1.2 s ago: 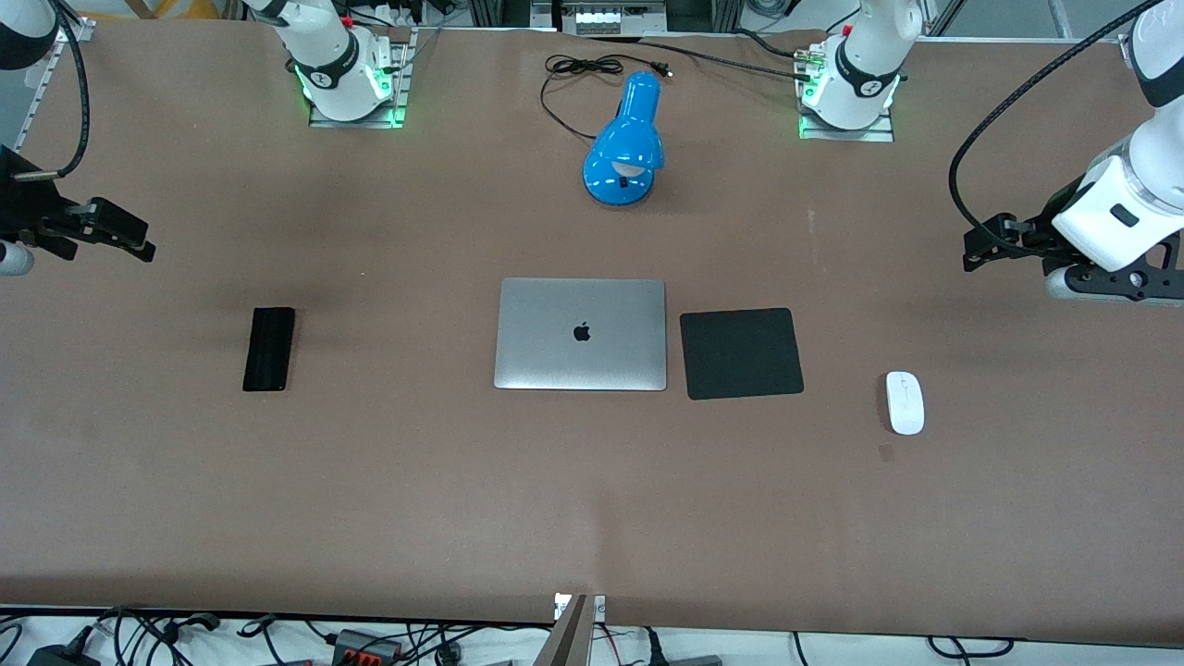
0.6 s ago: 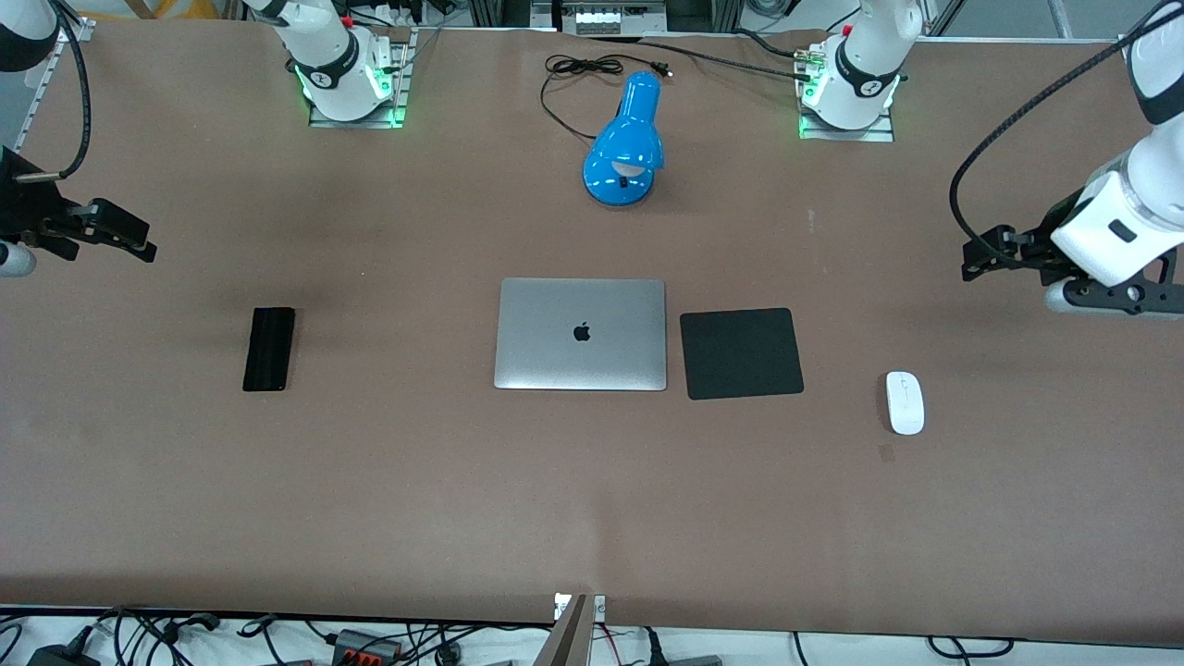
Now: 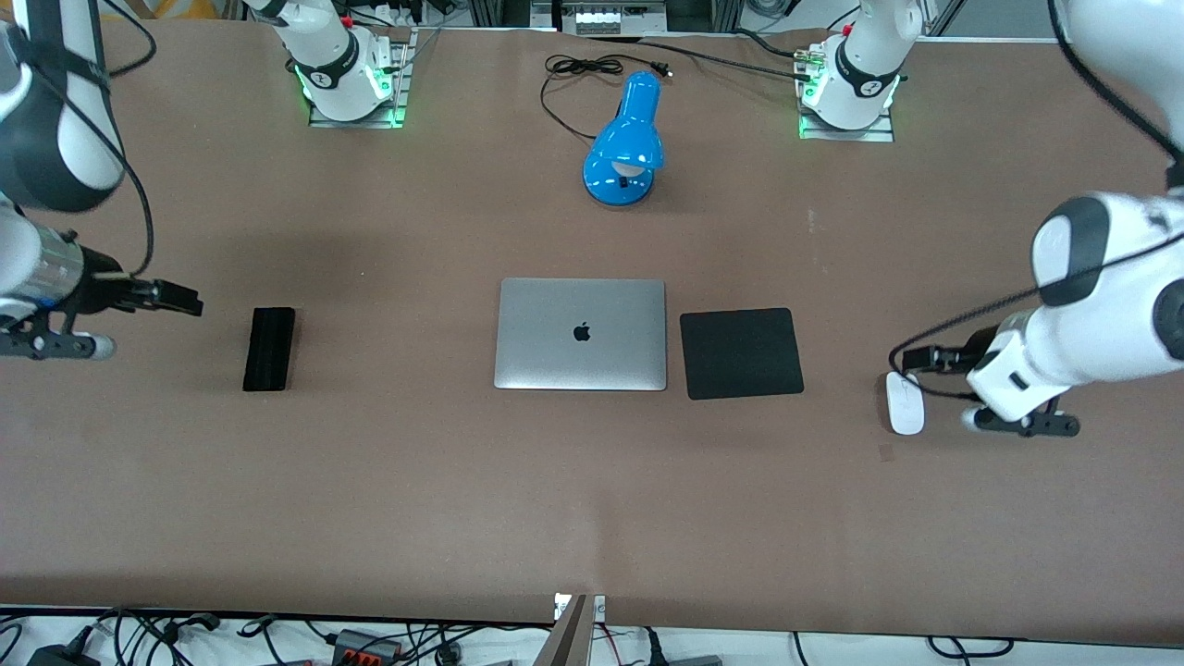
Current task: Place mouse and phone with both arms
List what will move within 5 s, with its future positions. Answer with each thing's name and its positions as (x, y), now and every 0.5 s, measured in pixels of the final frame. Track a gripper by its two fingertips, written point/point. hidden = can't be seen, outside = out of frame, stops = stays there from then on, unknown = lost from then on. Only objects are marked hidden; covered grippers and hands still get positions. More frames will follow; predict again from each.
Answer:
black phone: (270, 350) (270, 350) (270, 350) (270, 350) (270, 350) (273, 348) (304, 357) (386, 354) (446, 351) (459, 349) (462, 348)
white computer mouse: (905, 401) (905, 401) (905, 401) (905, 401) (905, 401) (891, 401) (810, 371) (775, 360) (749, 355) stops
robot's left gripper: (905, 367)/(963, 371) (893, 421)/(944, 423) (882, 413)/(930, 416) (881, 408)/(929, 414) (884, 408)/(925, 413) (878, 410)/(909, 415) (787, 377)/(819, 382) (737, 356)/(768, 362) (730, 361)/(761, 367) (747, 369)/(797, 374) (859, 388)/(916, 383)
robot's right gripper: (137, 306)/(196, 309) (198, 343)/(249, 347) (223, 352)/(271, 354) (239, 354)/(286, 356) (244, 353)/(290, 354) (251, 349)/(289, 349) (284, 362)/(325, 362) (405, 360)/(445, 360) (429, 353)/(468, 351) (439, 352)/(481, 351) (385, 360)/(440, 362)

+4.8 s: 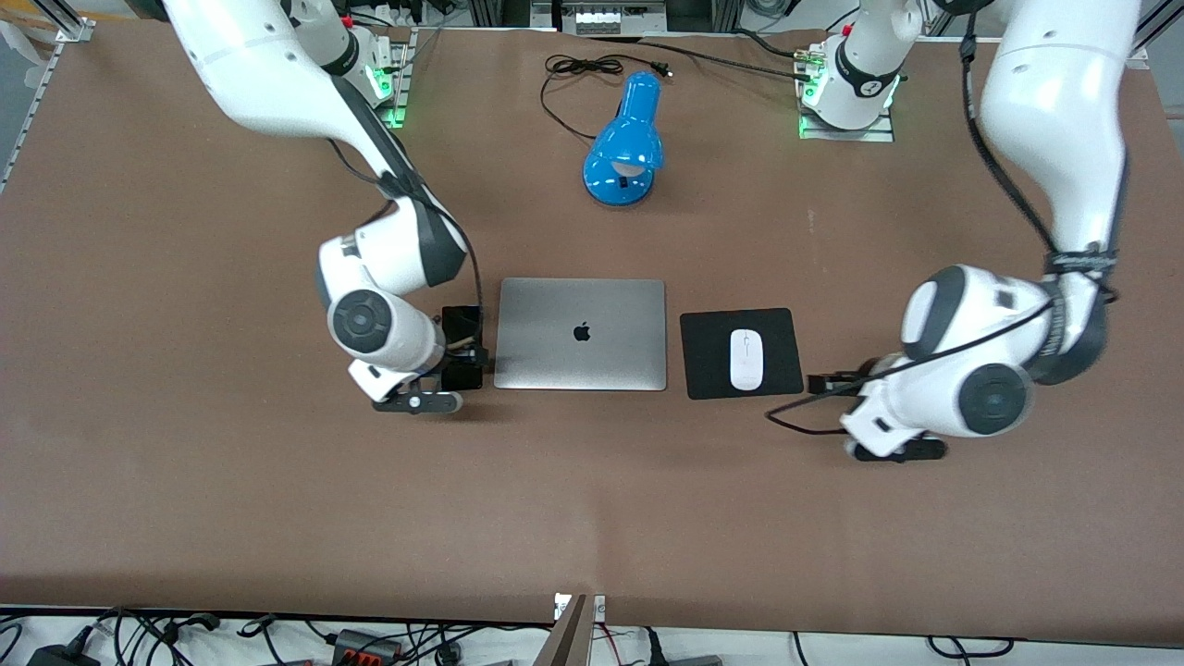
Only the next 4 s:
robot's left gripper: (816, 381)/(871, 379) (937, 353)/(1002, 344) (928, 285)/(1000, 284) (937, 281)/(1006, 277) (955, 286)/(1023, 279) stops
robot's right gripper: (421, 361)/(471, 362) (298, 351)/(358, 357) (171, 353)/(236, 357) (48, 327)/(123, 329) (54, 314)/(128, 315) (79, 274)/(149, 274) (82, 257)/(153, 256) (81, 246)/(152, 245) unknown

